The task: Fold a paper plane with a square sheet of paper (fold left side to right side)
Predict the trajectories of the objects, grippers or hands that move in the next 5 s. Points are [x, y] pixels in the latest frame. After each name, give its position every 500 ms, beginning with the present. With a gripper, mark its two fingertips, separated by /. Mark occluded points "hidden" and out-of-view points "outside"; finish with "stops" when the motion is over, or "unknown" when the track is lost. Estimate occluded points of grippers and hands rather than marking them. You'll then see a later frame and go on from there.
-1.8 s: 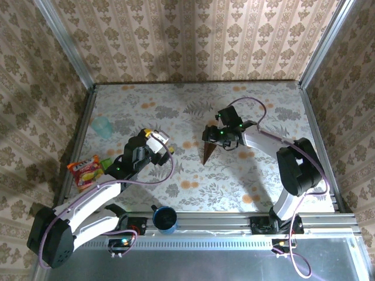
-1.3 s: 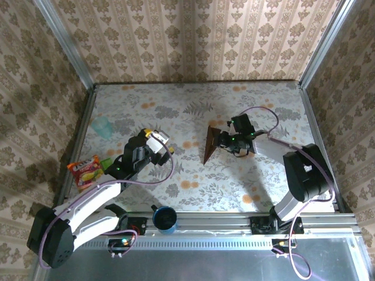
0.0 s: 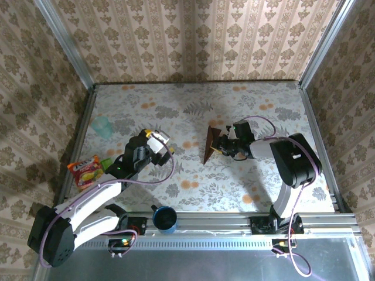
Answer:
brown paper plane: [211, 141] [211, 140] [210, 140] [219, 135] [219, 143] [219, 145] [218, 145] [217, 141] [216, 138] [213, 130] [214, 132]
robot's right gripper: [212, 145]/[215, 147] [208, 147]/[211, 149] [209, 145]/[210, 145] [219, 140]/[219, 140] [220, 149]/[220, 149] [218, 150]/[220, 150] [218, 151]/[221, 151] [218, 151]/[219, 151] [217, 143]/[218, 143] [215, 136]/[215, 136] [215, 137]/[216, 137]

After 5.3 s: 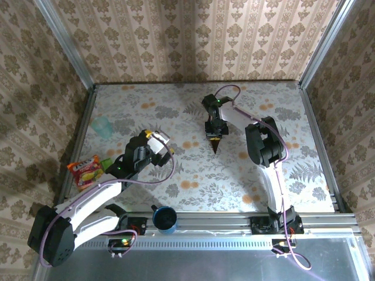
robot's left gripper: [153, 133]/[170, 148] [153, 134]/[170, 148] [153, 134]/[170, 148] [153, 134]/[170, 148] [153, 134]/[170, 148] [153, 134]/[170, 148] [153, 134]/[170, 148] [153, 133]/[170, 148] [150, 134]/[168, 147] [142, 133]/[161, 143] [121, 133]/[142, 136]
robot's right gripper: [214, 138]/[216, 138] [213, 139]/[217, 139] [212, 138]/[220, 139] [213, 138]/[221, 139] [213, 137]/[221, 137] [213, 136]/[222, 137] [213, 136]/[224, 136] [236, 130]/[254, 133] [264, 135]/[286, 142] [265, 136]/[285, 142] [258, 129]/[278, 132]

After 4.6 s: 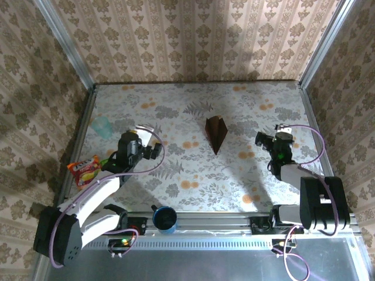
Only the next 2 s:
robot's left gripper: [138, 133]/[158, 141] [118, 133]/[140, 136] [113, 134]/[134, 134] [114, 135]/[135, 135] [111, 133]/[132, 132]
robot's right gripper: [264, 133]/[284, 139] [256, 129]/[276, 131] [252, 131]/[271, 132] stops

